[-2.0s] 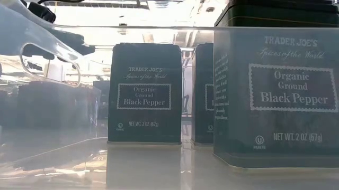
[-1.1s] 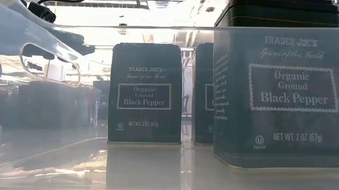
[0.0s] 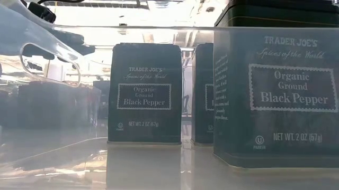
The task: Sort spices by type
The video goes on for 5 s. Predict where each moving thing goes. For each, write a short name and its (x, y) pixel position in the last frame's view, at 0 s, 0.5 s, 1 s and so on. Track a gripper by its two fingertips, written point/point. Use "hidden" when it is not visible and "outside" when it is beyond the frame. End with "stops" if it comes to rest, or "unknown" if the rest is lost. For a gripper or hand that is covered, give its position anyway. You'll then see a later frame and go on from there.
green black pepper tin: hidden hidden hidden hidden hidden hidden (136, 61) (145, 78) (137, 74) (141, 80) (139, 83)
robot's right gripper: outside outside outside outside outside outside/(141, 7) (125, 9)/(133, 32) (124, 7)/(133, 34) (119, 3)/(129, 33) (121, 11)/(132, 38) (119, 5)/(132, 40)

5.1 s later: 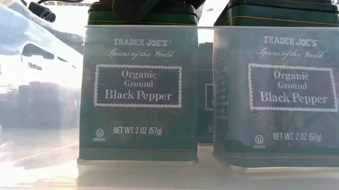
robot's right gripper: (118, 4)/(132, 41) outside outside (230, 42)/(228, 50) (239, 58)/(237, 67) (241, 55)/(239, 66) (243, 47)/(241, 57) (244, 46)/(241, 56) (256, 61)/(250, 69) (258, 64)/(252, 72) (258, 64)/(252, 72)

